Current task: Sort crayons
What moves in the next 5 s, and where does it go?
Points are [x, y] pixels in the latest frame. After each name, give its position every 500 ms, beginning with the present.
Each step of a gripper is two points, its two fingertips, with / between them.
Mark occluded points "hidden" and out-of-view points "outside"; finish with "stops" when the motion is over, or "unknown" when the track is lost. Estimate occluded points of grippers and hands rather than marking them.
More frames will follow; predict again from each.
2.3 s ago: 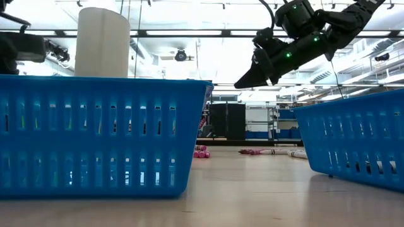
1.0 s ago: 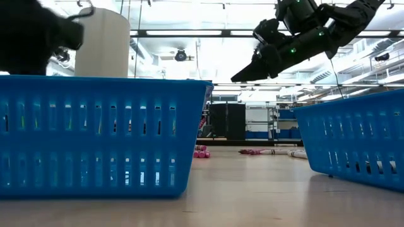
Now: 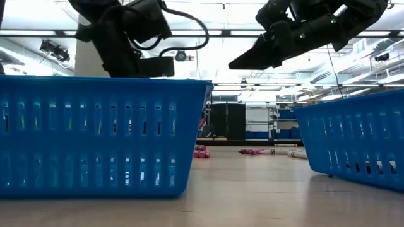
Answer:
pink crayon: [205, 154] [205, 154] [206, 154] [213, 154] stops
robot's left gripper: [160, 130]/[159, 132] [163, 141]/[161, 141] [153, 154]/[151, 154] [145, 155]/[145, 155] [133, 120]/[132, 120] [123, 71]/[122, 71] [104, 100]/[103, 99] [138, 93]/[131, 83] [184, 120]/[181, 121] [192, 125]/[189, 127] [199, 129]/[195, 130]
robot's right gripper: [229, 65]/[229, 66] [231, 61]/[230, 62] [231, 61]/[230, 62] [231, 61]/[230, 62] [231, 63]/[231, 64] [232, 65]/[231, 66] [232, 65]/[231, 66] [232, 66]/[232, 67] [232, 66]/[232, 66] [247, 87]/[246, 86] [252, 88]/[251, 87]

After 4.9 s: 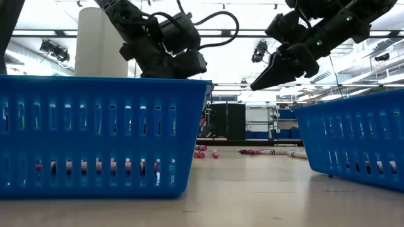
pink crayon: [194, 148] [195, 148] [194, 147] [193, 147] hidden hidden hidden hidden [114, 164] stops
pink crayon: [215, 154] [215, 154] [221, 154] [227, 154] stops
pink crayon: [200, 154] [201, 154] [209, 154] [217, 153] stops
robot's left gripper: [198, 128]/[195, 129] [199, 138]/[193, 140] [193, 151]/[190, 152] [188, 146]/[187, 147] [181, 121]/[180, 121] [154, 87]/[152, 85] [127, 117]/[124, 114] [132, 128]/[119, 120] [162, 69]/[153, 60] [180, 98]/[176, 97] [188, 131]/[185, 133]
robot's right gripper: [252, 88]/[251, 88] [251, 86]/[250, 86] [249, 84]/[249, 84] [249, 83]/[248, 83] [248, 82]/[247, 82] [247, 81]/[247, 81] [245, 77]/[245, 77] stops

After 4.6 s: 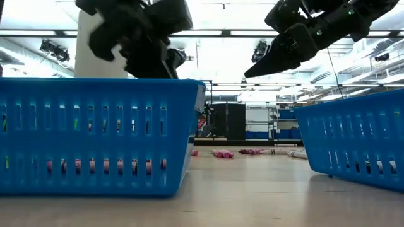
pink crayon: [104, 167] [104, 167] [104, 167] [104, 167] [104, 167] [104, 167] [104, 167] [104, 167] [82, 171] [60, 178] [60, 178]
pink crayon: [188, 153] [188, 153] [188, 153] [187, 153] [186, 153] [179, 124] [169, 75] [123, 84] [110, 163] stops
robot's left gripper: [184, 102]/[179, 101] [187, 134]/[183, 136] [187, 135]/[182, 135] [178, 147]/[173, 149] [166, 152]/[166, 152] [168, 136]/[168, 136] [159, 77]/[159, 77] [103, 93]/[101, 92] [135, 95]/[126, 88] [140, 126]/[141, 128] [144, 138]/[148, 139]

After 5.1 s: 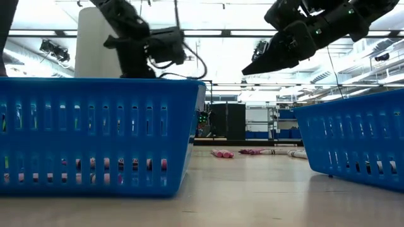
pink crayon: hidden hidden hidden hidden hidden hidden [119, 84] [92, 135] [87, 166] stops
robot's left gripper: [150, 136]/[154, 137] [144, 134]/[148, 136] [143, 150]/[147, 152] [150, 151]/[150, 151] [156, 124]/[156, 124] [155, 95]/[155, 94] [126, 60]/[125, 58] [120, 108]/[110, 95] [161, 76]/[150, 63] [200, 102]/[197, 102] [215, 104]/[215, 104]
robot's right gripper: [244, 72]/[243, 73] [243, 70]/[242, 71] [243, 69]/[242, 70] [243, 69]/[242, 70] [243, 70]/[242, 71] [243, 71]/[243, 71] [243, 69]/[242, 70] [243, 69]/[242, 70] [243, 69]/[242, 70] [251, 83]/[250, 84] [270, 105]/[270, 106]

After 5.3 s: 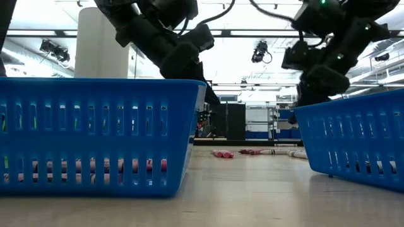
white crayon: [282, 152] [282, 152] [282, 152] [282, 152] [281, 146] [268, 113] [240, 58] [231, 44] [229, 42] [226, 40] [225, 38]
robot's left gripper: [217, 102]/[218, 102] [228, 110]/[226, 112] [220, 108]/[219, 109] [215, 108]/[215, 109] [214, 111]/[213, 112] [207, 102]/[207, 102] [229, 73]/[231, 69] [233, 49]/[237, 40] [239, 37]/[243, 29] [242, 37]/[242, 36] [225, 60]/[226, 59]
robot's right gripper: [292, 123]/[291, 123] [323, 133]/[322, 134] [281, 142]/[280, 141] [274, 157]/[273, 155] [276, 157]/[275, 157] [252, 109]/[252, 109] [225, 43]/[225, 44] [220, 27]/[220, 28] [218, 18]/[218, 19] [218, 17]/[218, 18] [234, 29]/[233, 34]

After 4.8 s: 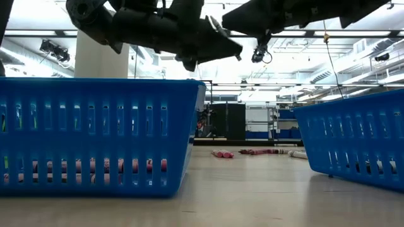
robot's left gripper: [238, 49]/[239, 48] [163, 39]/[161, 35] outside outside outside outside [93, 96]/[84, 88] [163, 86]/[162, 88] [168, 85]/[167, 87] [165, 88]/[163, 91] [162, 90]/[160, 93]
robot's right gripper: [224, 20]/[223, 25] [248, 46]/[248, 49] [242, 62]/[242, 62] [233, 54]/[233, 54] [229, 50]/[229, 51] [243, 90]/[243, 89] [273, 122]/[274, 121] [285, 131]/[287, 131] [279, 142]/[282, 140] [281, 143]/[284, 141] [288, 140]/[290, 138]

